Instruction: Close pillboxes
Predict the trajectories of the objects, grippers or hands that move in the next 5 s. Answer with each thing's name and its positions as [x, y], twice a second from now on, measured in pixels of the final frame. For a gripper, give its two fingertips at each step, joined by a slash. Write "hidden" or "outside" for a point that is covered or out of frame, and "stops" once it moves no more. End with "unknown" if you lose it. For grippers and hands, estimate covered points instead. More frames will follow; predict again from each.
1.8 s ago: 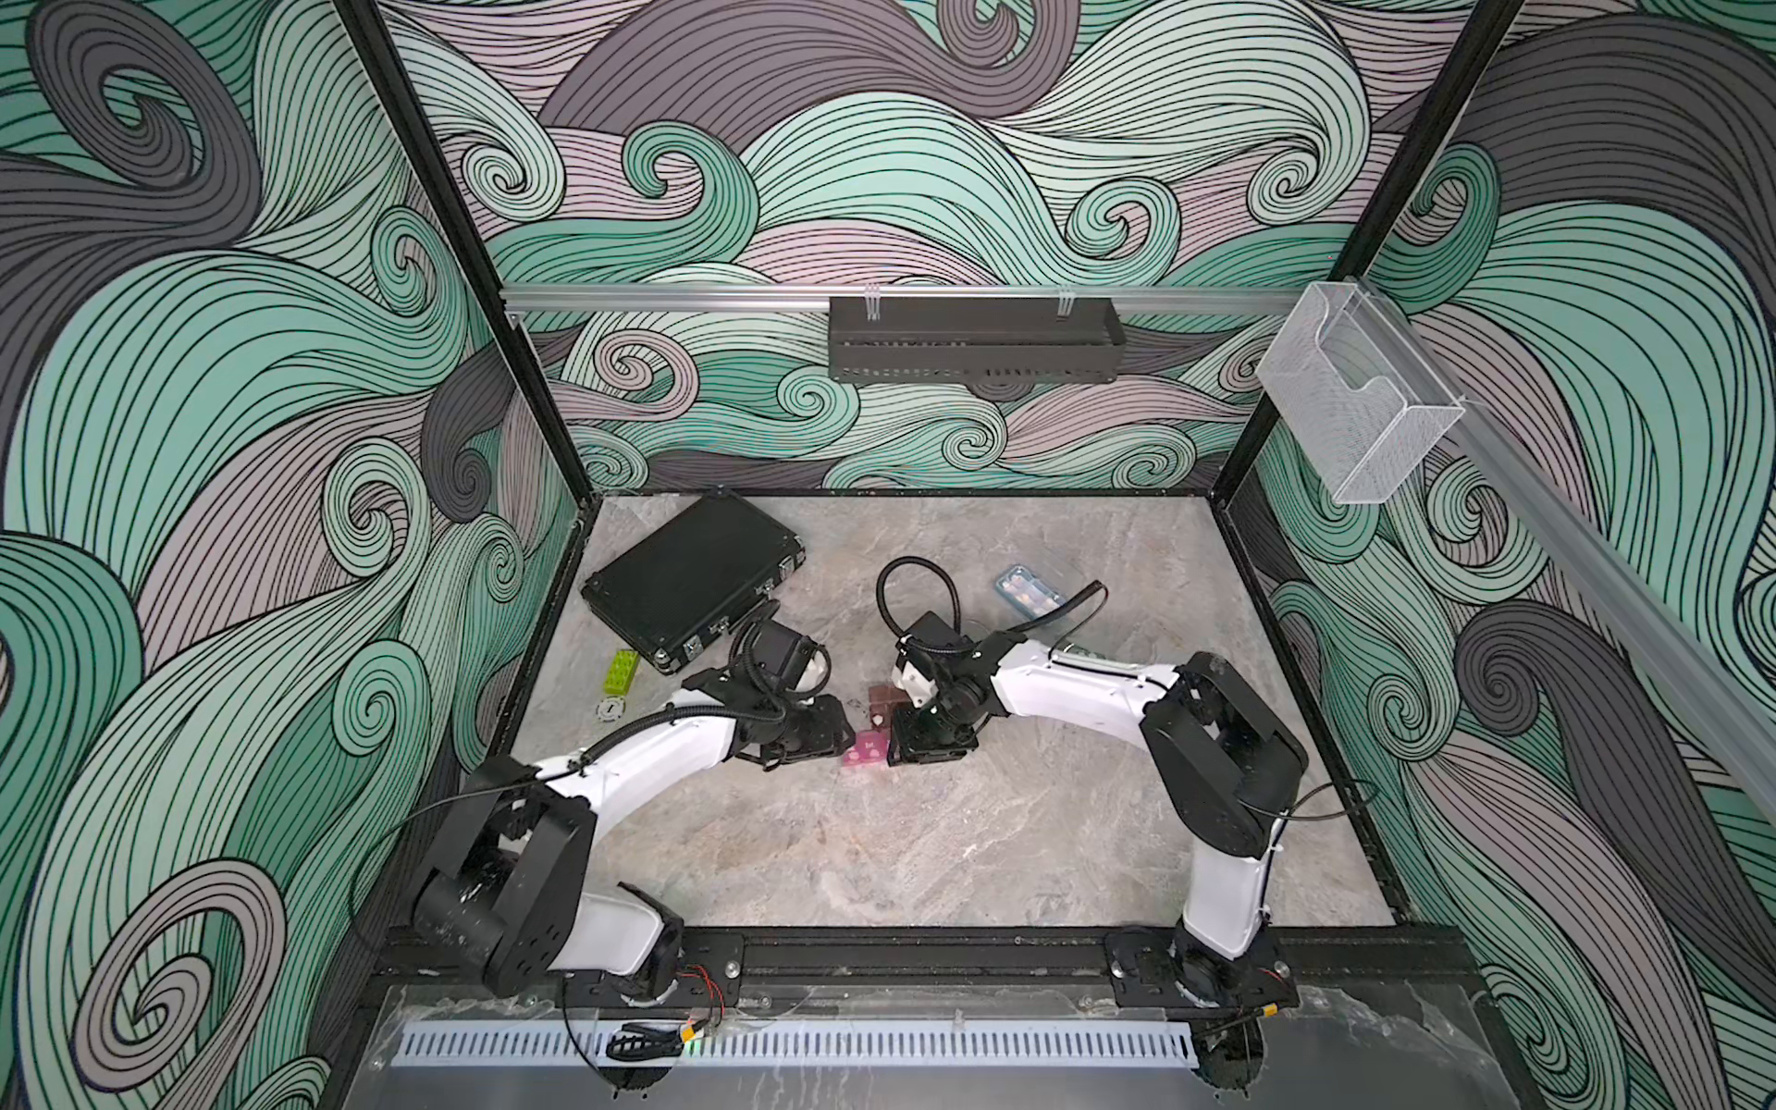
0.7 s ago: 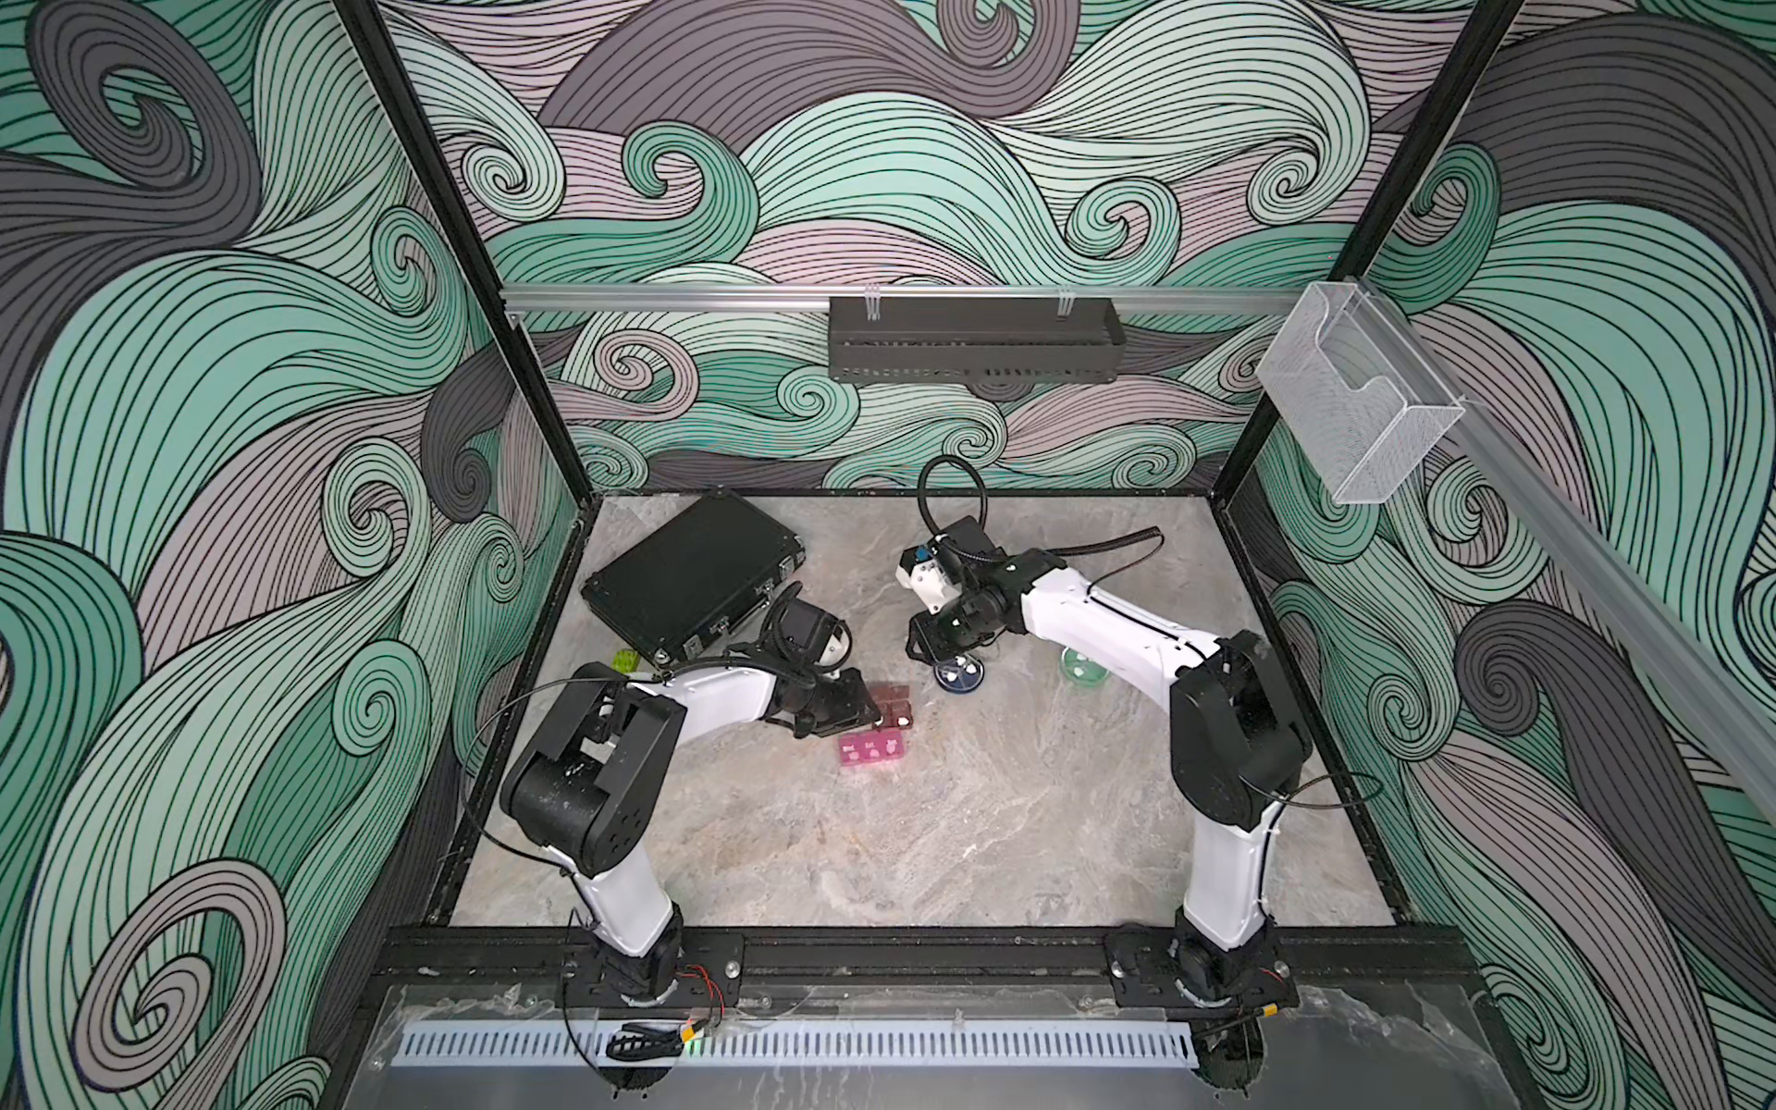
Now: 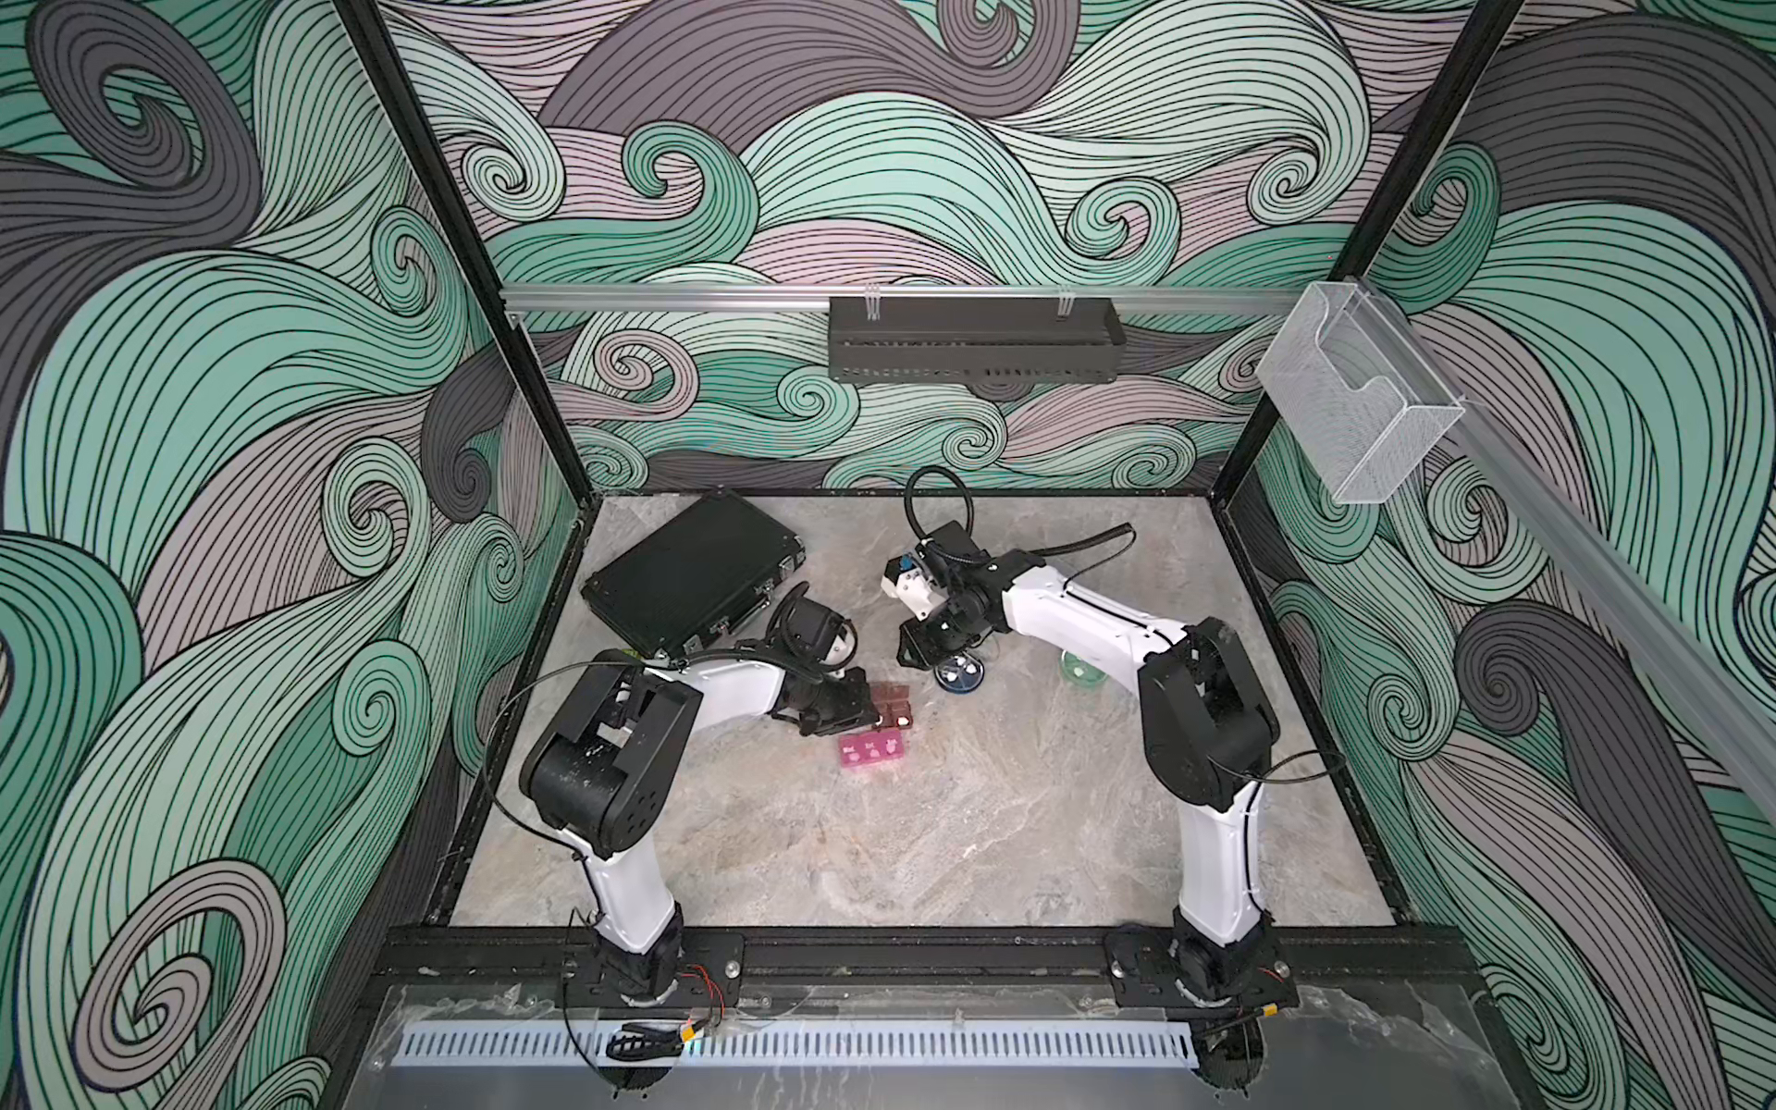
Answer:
robot's right gripper: [900, 661]/[911, 655] [902, 678]/[908, 675] [900, 698]/[904, 696] [898, 716]/[915, 707] [896, 714]/[911, 708] [896, 716]/[909, 711] [898, 716]/[910, 712] [896, 719]/[911, 714] [898, 719]/[911, 714] [897, 722]/[911, 717] [912, 733]/[935, 728]

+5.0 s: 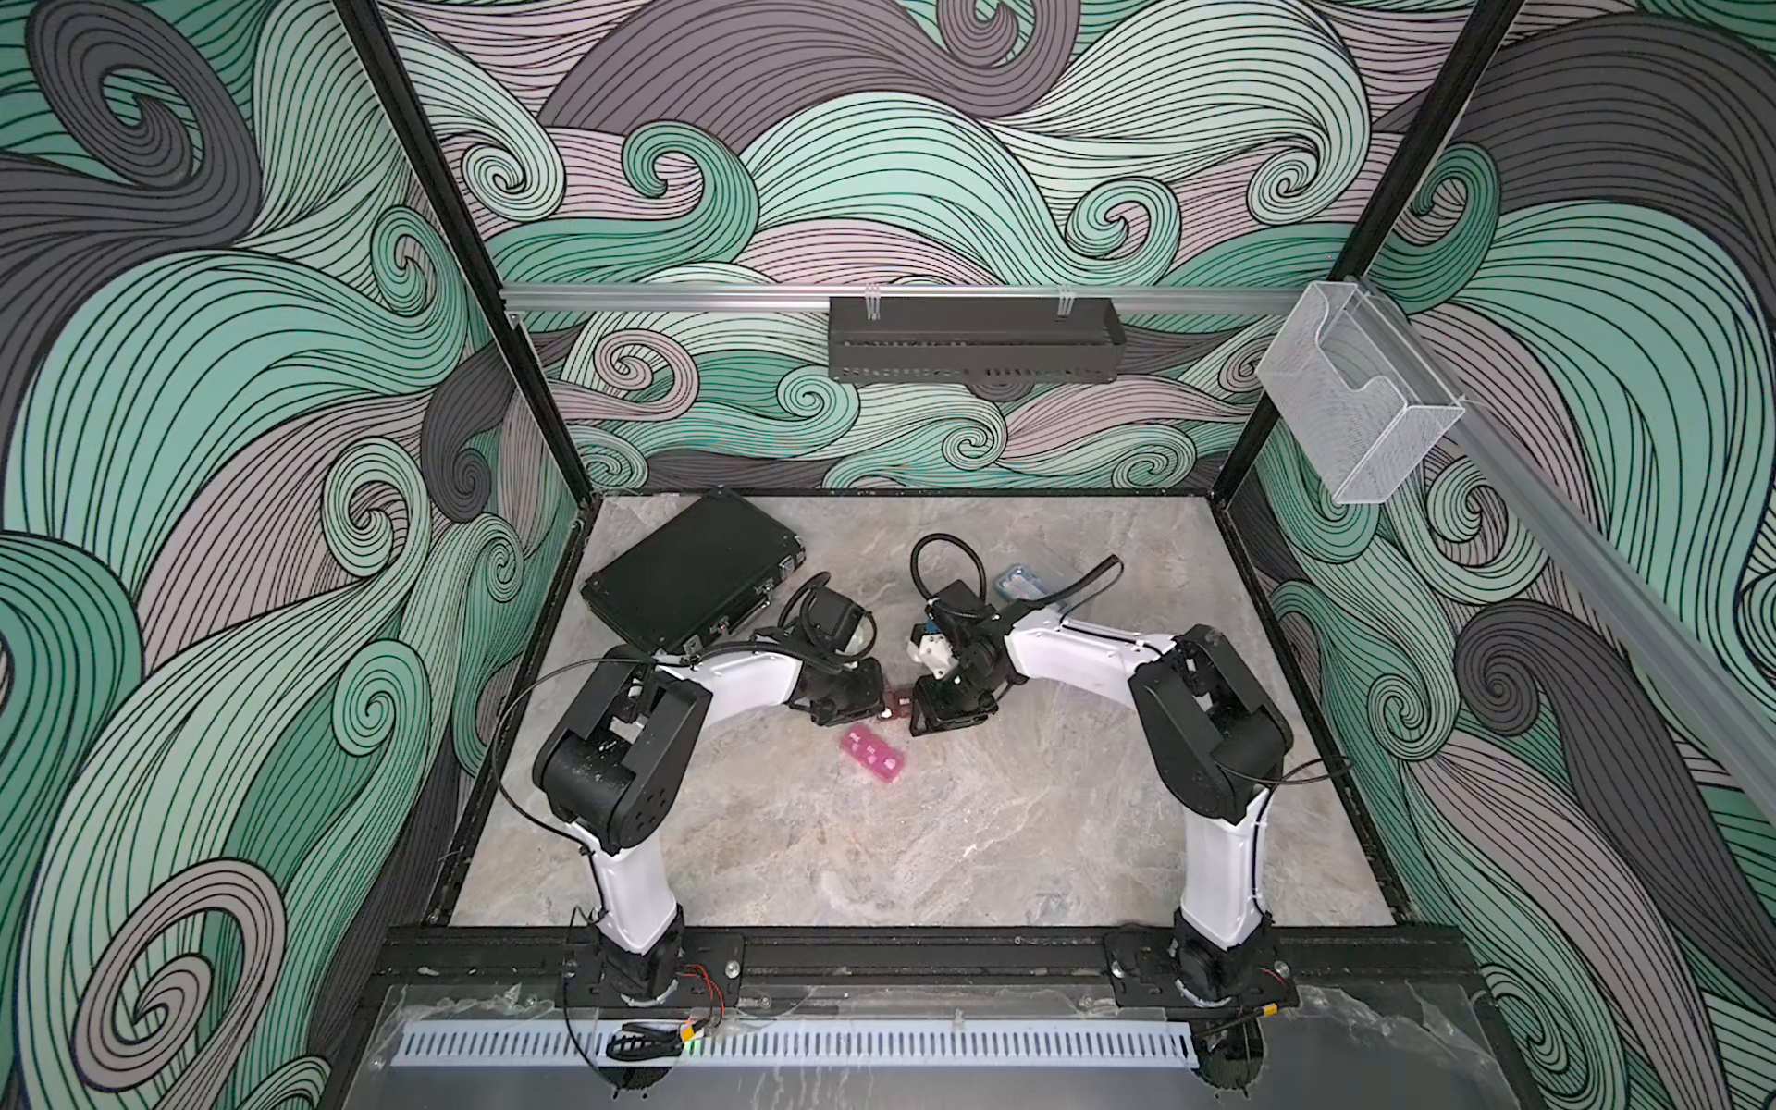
robot's left gripper: [878, 710]/[882, 708] [880, 704]/[886, 703] [880, 716]/[890, 714] [880, 691]/[899, 689] [876, 678]/[890, 676] [882, 674]/[894, 672] [878, 707]/[892, 704] stops

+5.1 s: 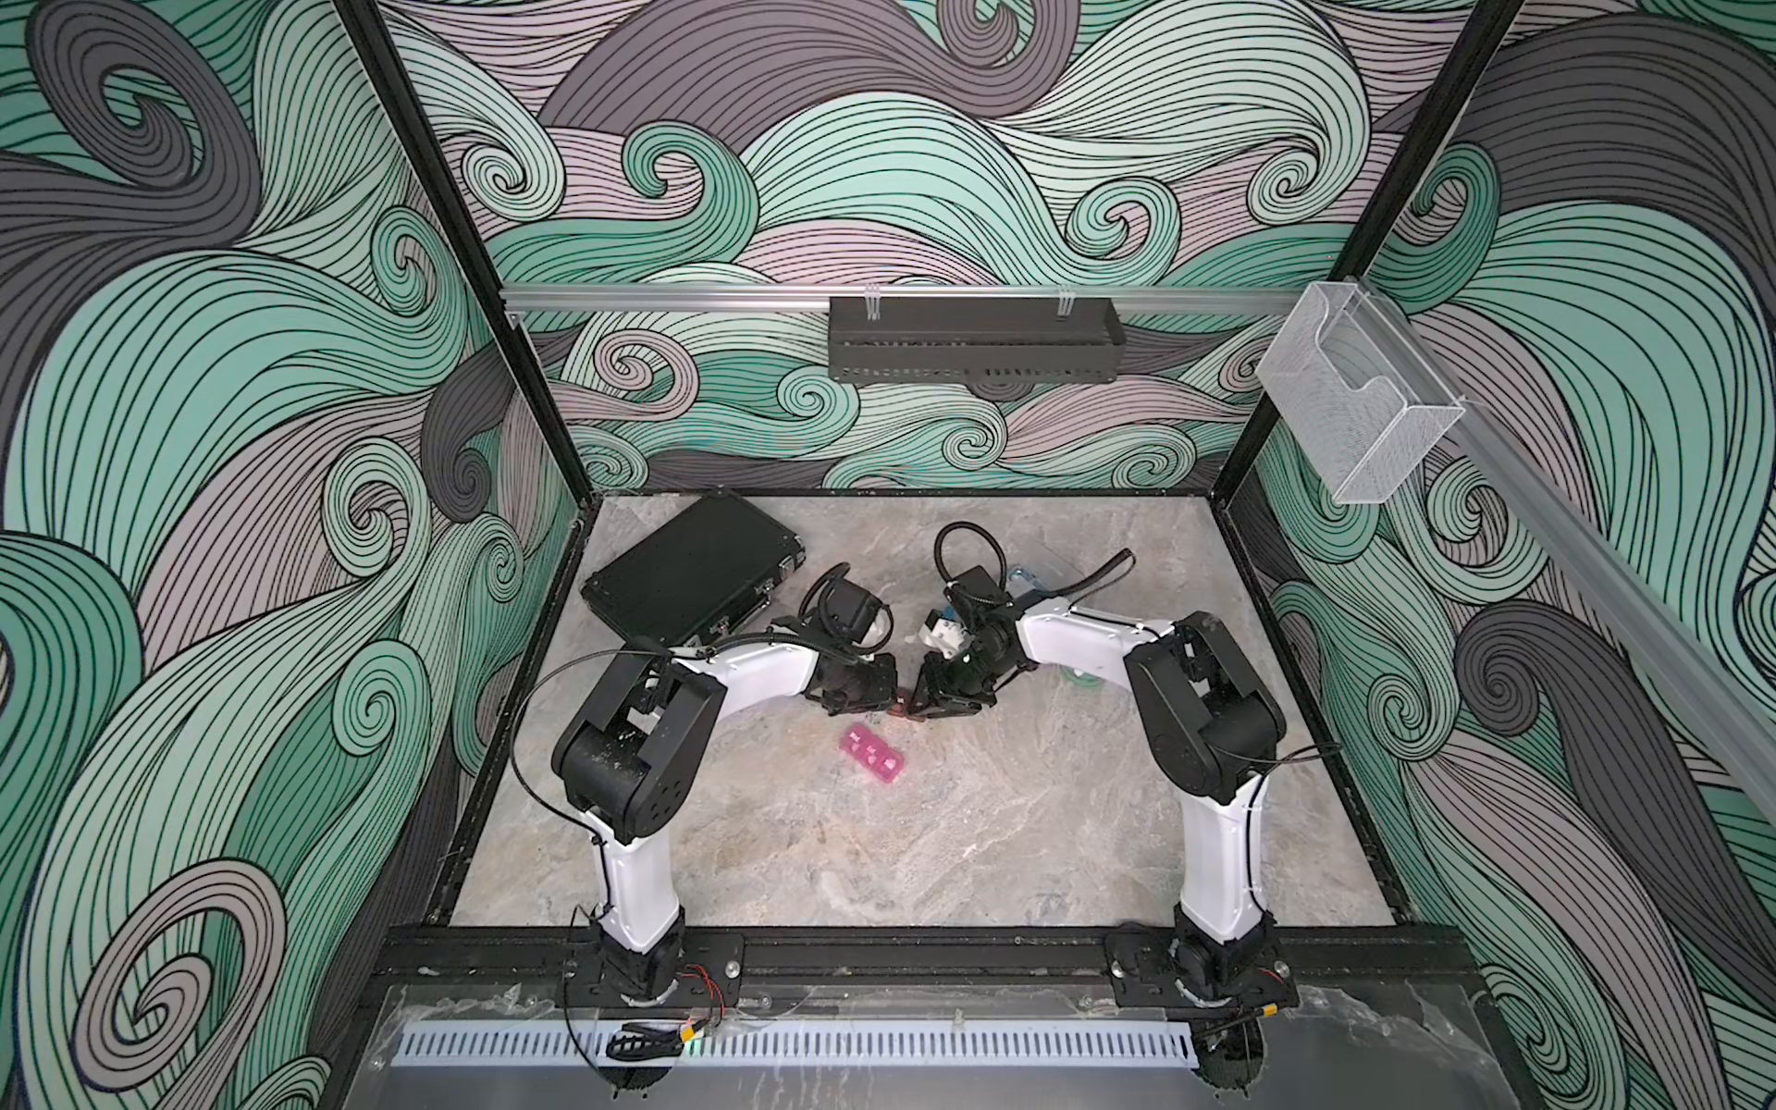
robot's left gripper: [889, 703]/[895, 702] [890, 698]/[895, 698] [893, 692]/[897, 692] [880, 705]/[905, 705] [883, 684]/[906, 681] [921, 662]/[942, 658] [925, 675]/[942, 672] stops
robot's right gripper: [909, 712]/[926, 715] [909, 713]/[926, 717] [910, 716]/[926, 720] [907, 709]/[926, 713] [944, 672]/[964, 674] [998, 618]/[1013, 614] [984, 623]/[999, 615] [984, 627]/[993, 623] [984, 628]/[988, 625] [973, 633]/[979, 629] [956, 645]/[963, 641]

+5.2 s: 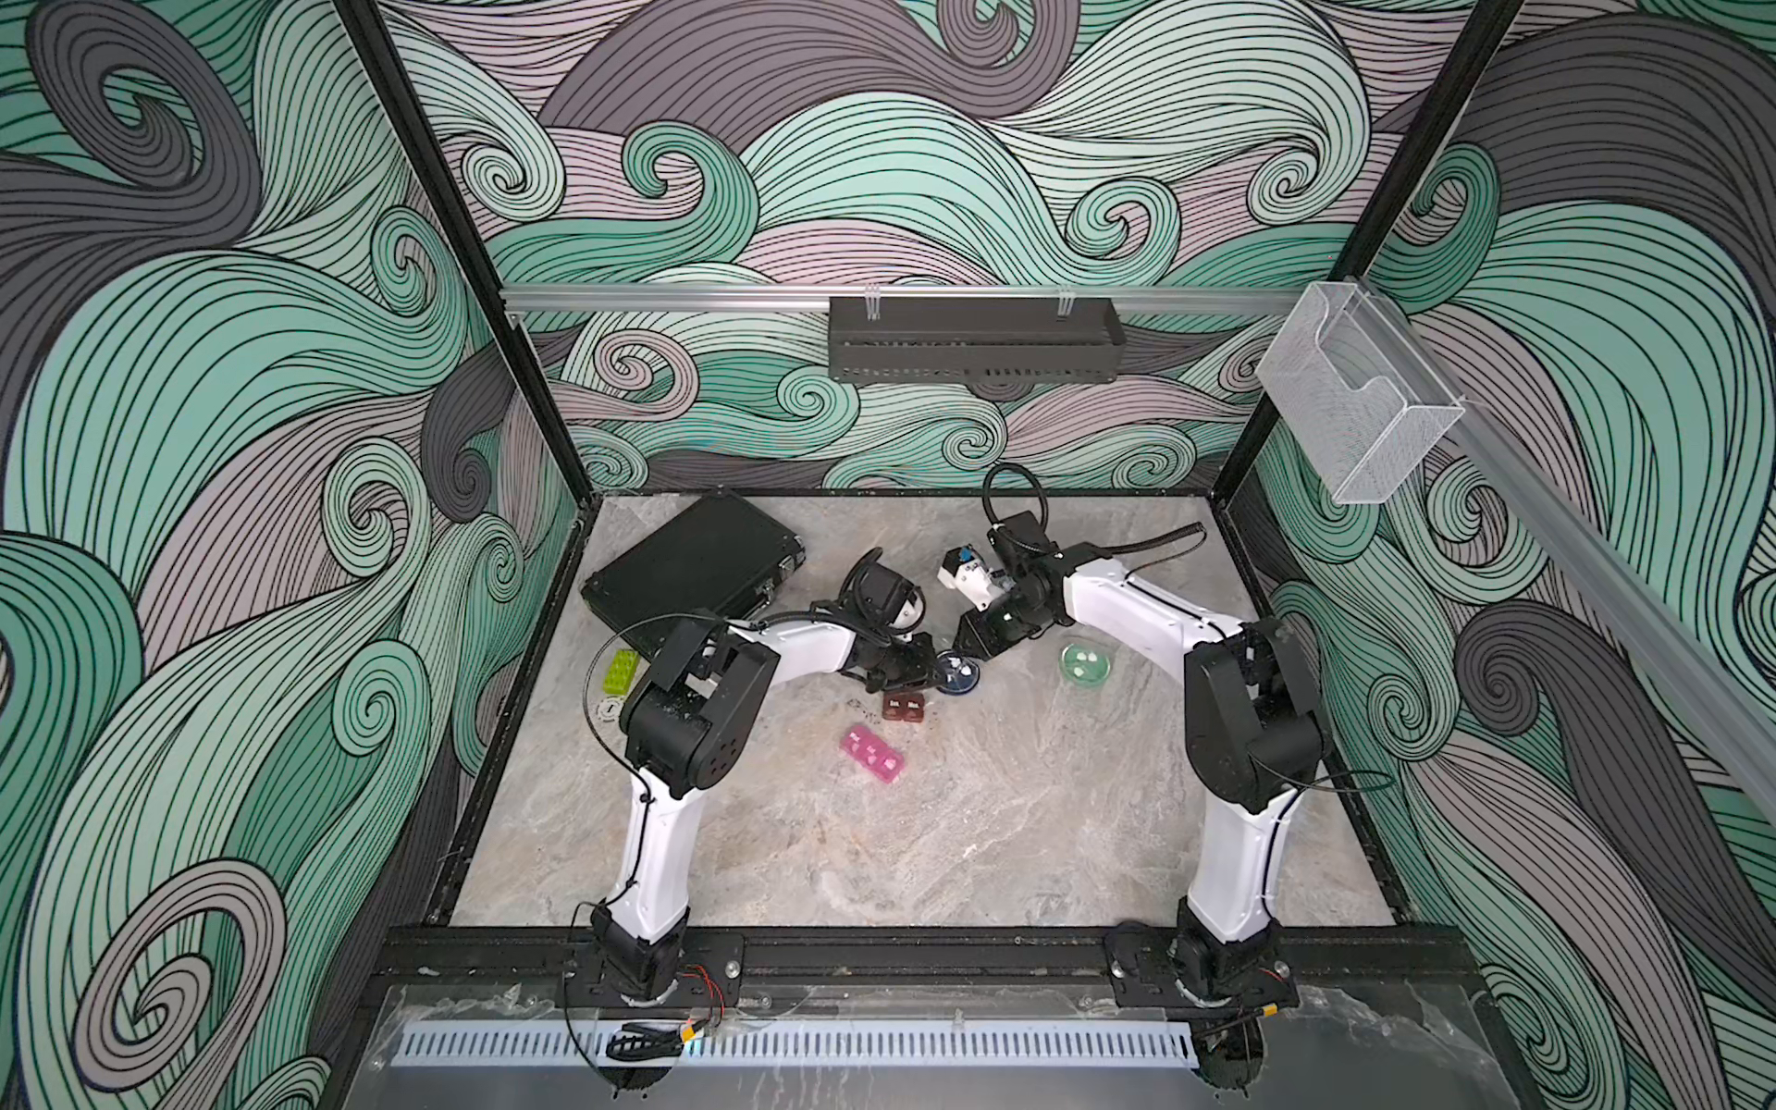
robot's left gripper: [930, 685]/[946, 681] [919, 688]/[942, 684] [904, 678]/[927, 674] [913, 661]/[936, 657] [987, 640]/[1010, 637] [1035, 659]/[1053, 653] [1056, 662]/[1073, 656] [1057, 670]/[1072, 664] stops
robot's right gripper: [955, 651]/[963, 647] [950, 668]/[958, 664] [950, 674]/[959, 671] [976, 639]/[986, 637] [1072, 633]/[1104, 625] [1090, 643]/[1116, 632] [1088, 638]/[1111, 633] [1083, 644]/[1104, 641] stops

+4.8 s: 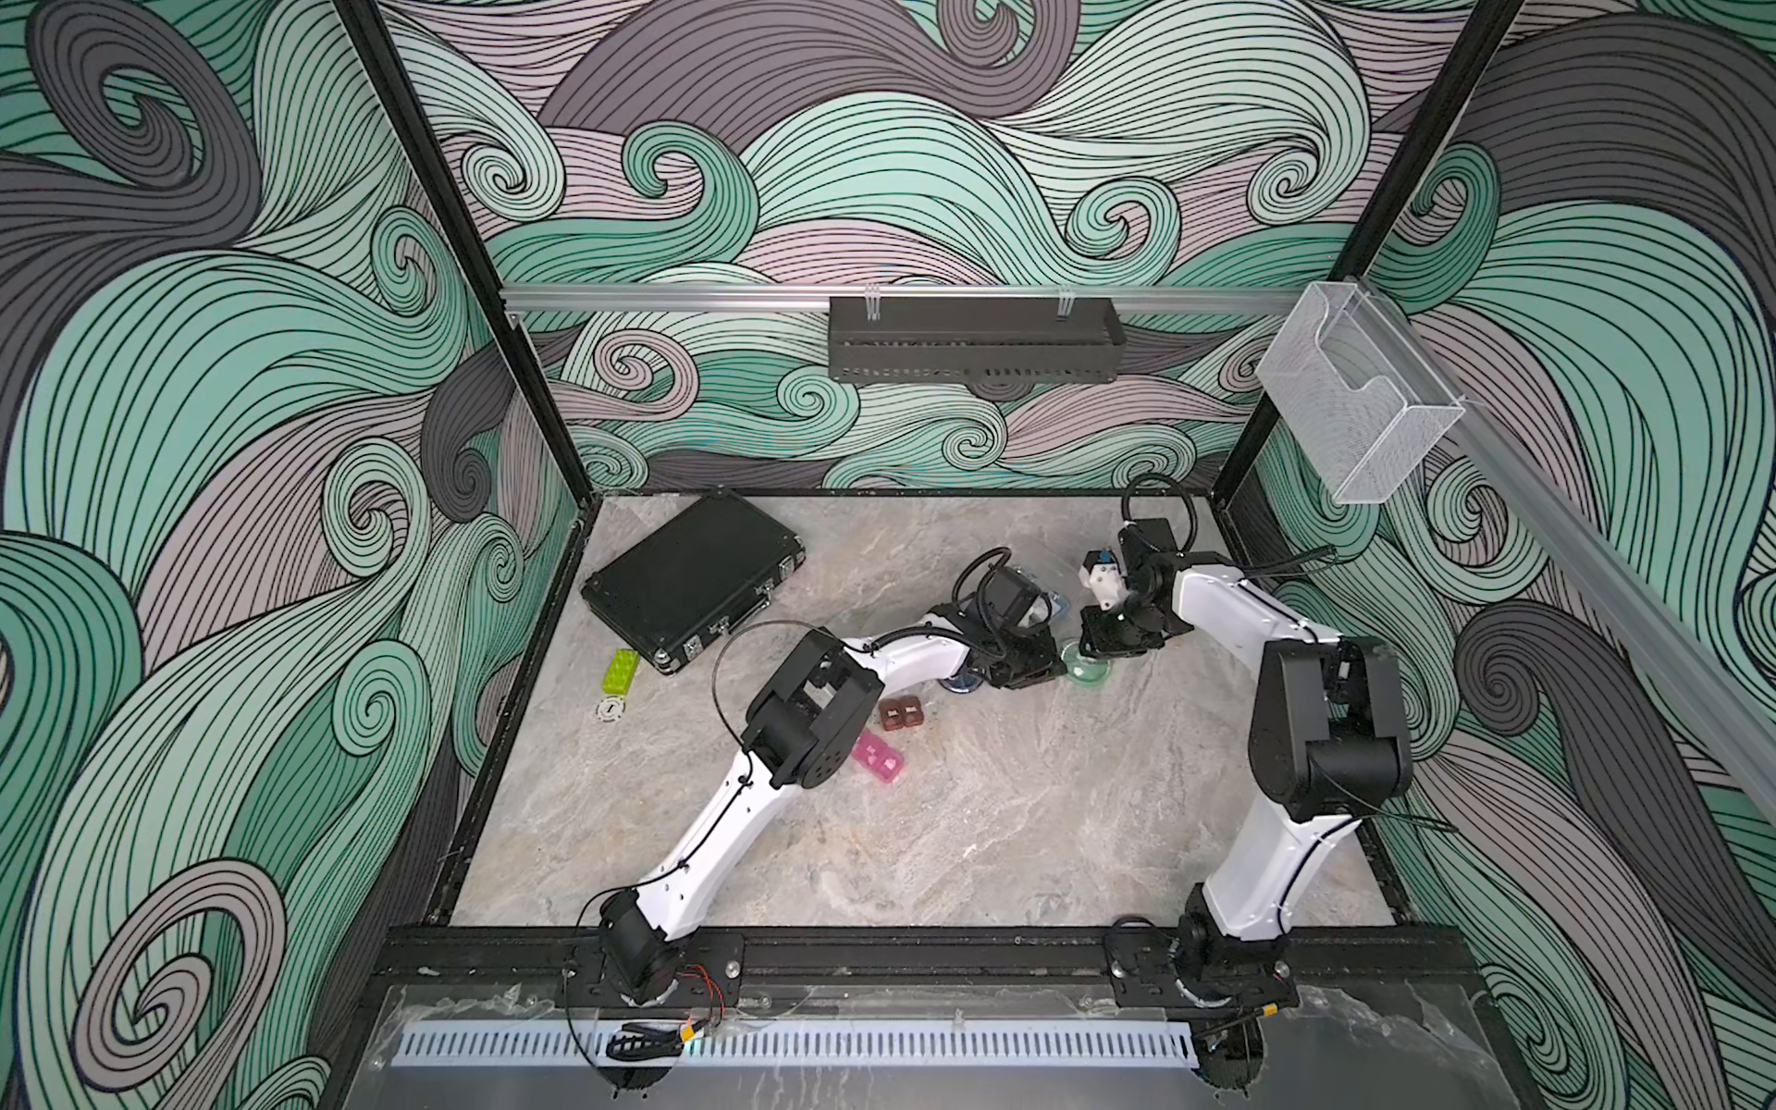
robot's left gripper: [1055, 676]/[1066, 672] [1042, 678]/[1054, 674] [1058, 654]/[1072, 648] [1050, 670]/[1064, 665] [1053, 673]/[1067, 669] [1054, 673]/[1067, 669] [1019, 634]/[1037, 629] [979, 554]/[1002, 551] [972, 572]/[996, 568] [974, 587]/[993, 582] [971, 595]/[990, 591]
robot's right gripper: [1082, 650]/[1097, 649] [1080, 657]/[1095, 656] [1079, 662]/[1094, 662] [1082, 662]/[1096, 662] [1084, 664]/[1094, 663] [1082, 665]/[1092, 663] [1085, 631]/[1104, 630] [1073, 570]/[1098, 563] [1053, 552]/[1073, 543] [1053, 565]/[1063, 561] [1054, 565]/[1058, 563]

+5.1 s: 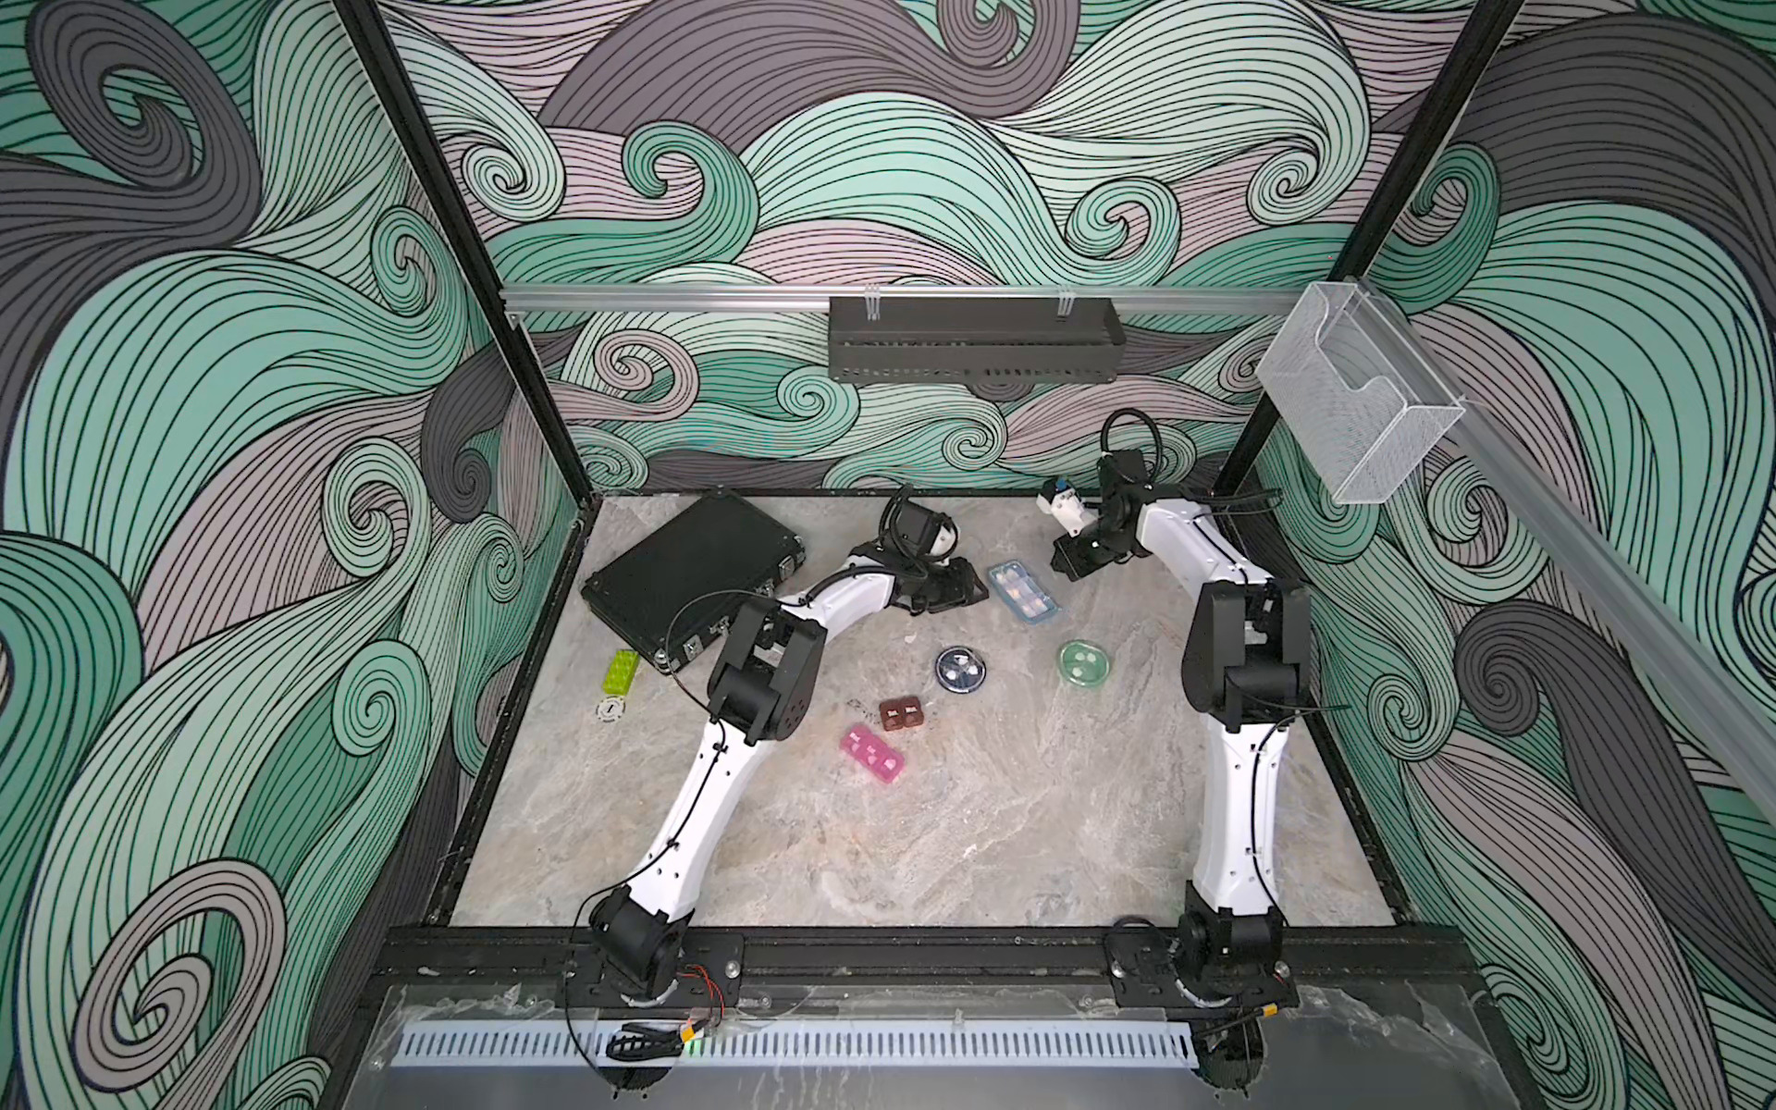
light blue rectangular pillbox: [1021, 591] [1008, 609] stops
robot's left gripper: [968, 597]/[987, 593] [941, 580]/[960, 575] [944, 586]/[960, 579] [950, 598]/[964, 591] [963, 602]/[976, 597] [961, 608]/[972, 604] [960, 615]/[971, 611] [963, 619]/[972, 616] [964, 620]/[975, 616] [959, 619]/[979, 614] [938, 619]/[959, 614]
robot's right gripper: [1054, 565]/[1057, 563] [1041, 580]/[1044, 577] [1016, 589]/[1020, 583] [1014, 581]/[1026, 568] [1022, 575]/[1032, 567] [1024, 588]/[1034, 579] [1028, 596]/[1033, 591] [1026, 600]/[1030, 597] [1018, 617]/[1023, 612] stops

